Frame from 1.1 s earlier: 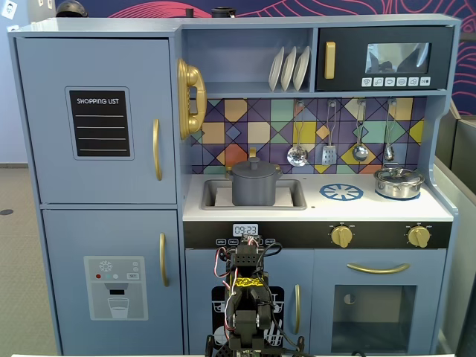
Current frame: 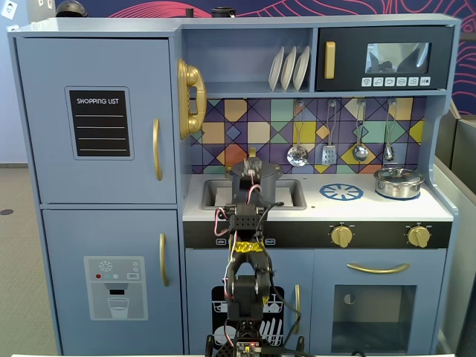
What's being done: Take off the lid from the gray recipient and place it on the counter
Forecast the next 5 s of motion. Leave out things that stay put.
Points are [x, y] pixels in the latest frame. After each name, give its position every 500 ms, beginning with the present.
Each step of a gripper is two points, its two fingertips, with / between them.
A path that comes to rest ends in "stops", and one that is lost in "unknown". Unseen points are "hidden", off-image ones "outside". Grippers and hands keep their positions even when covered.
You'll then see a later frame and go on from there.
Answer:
gray pot lid: [254, 168] [254, 168] [254, 168] [254, 168] [254, 168] [256, 165] [280, 162] [325, 178] [334, 195] [336, 201] [336, 201]
black robot gripper: [248, 181]/[254, 181] [244, 169]/[258, 169] [246, 166]/[265, 166] [247, 164]/[264, 164] [247, 163]/[260, 163] [250, 159]/[260, 159] [275, 156]/[285, 157] [320, 171]/[329, 174] [329, 189]/[338, 192] [328, 190]/[339, 193] [318, 176]/[333, 180]

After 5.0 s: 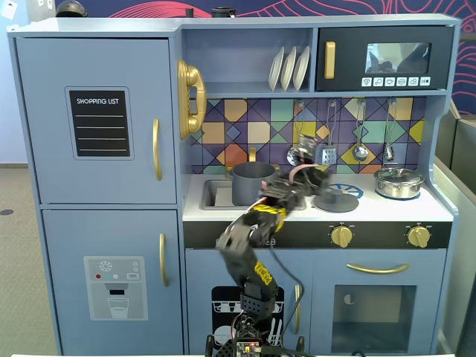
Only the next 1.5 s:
black robot gripper: [318, 175]/[332, 179] [291, 203]/[302, 206] [264, 231]/[272, 232] [243, 254]/[248, 254]

